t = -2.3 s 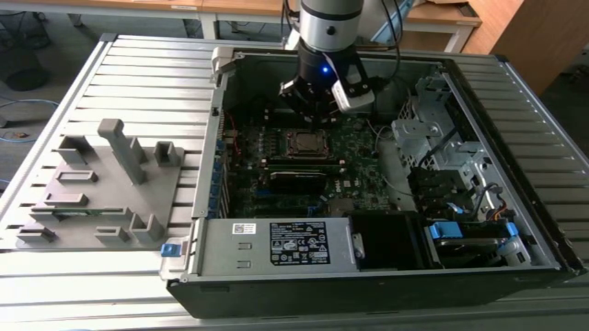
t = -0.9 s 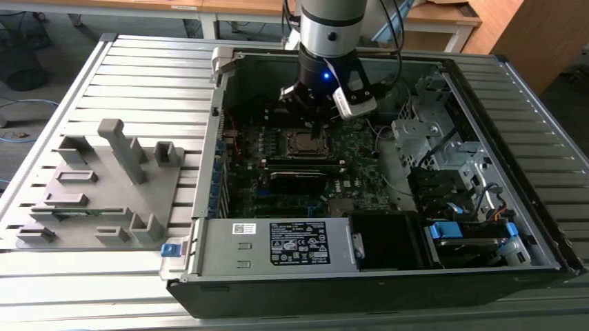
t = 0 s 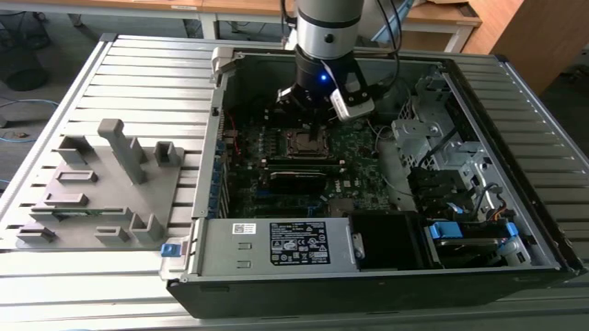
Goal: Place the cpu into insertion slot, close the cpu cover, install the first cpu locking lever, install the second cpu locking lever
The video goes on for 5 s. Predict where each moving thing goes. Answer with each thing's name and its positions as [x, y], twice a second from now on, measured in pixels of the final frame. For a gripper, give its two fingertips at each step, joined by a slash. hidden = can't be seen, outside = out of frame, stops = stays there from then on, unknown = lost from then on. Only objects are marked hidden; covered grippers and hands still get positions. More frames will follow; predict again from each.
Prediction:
gripper: [313, 138]/[312, 138] [311, 140]/[311, 140] [310, 142]/[310, 142] [308, 143]/[308, 143] [305, 145]/[305, 145] [305, 146]/[304, 146] [305, 146]/[304, 146] [304, 146]/[304, 146] [301, 147]/[301, 147] [299, 149]/[299, 149] [297, 152]/[297, 152]

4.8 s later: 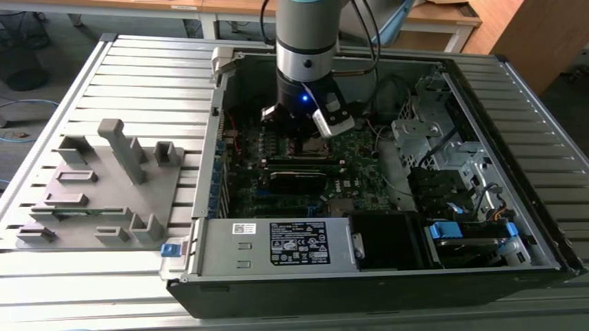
gripper: [298, 151]/[298, 151] [296, 153]/[296, 153] [295, 156]/[295, 156] [294, 157]/[294, 157] [294, 157]/[294, 157] [291, 158]/[290, 158] stops

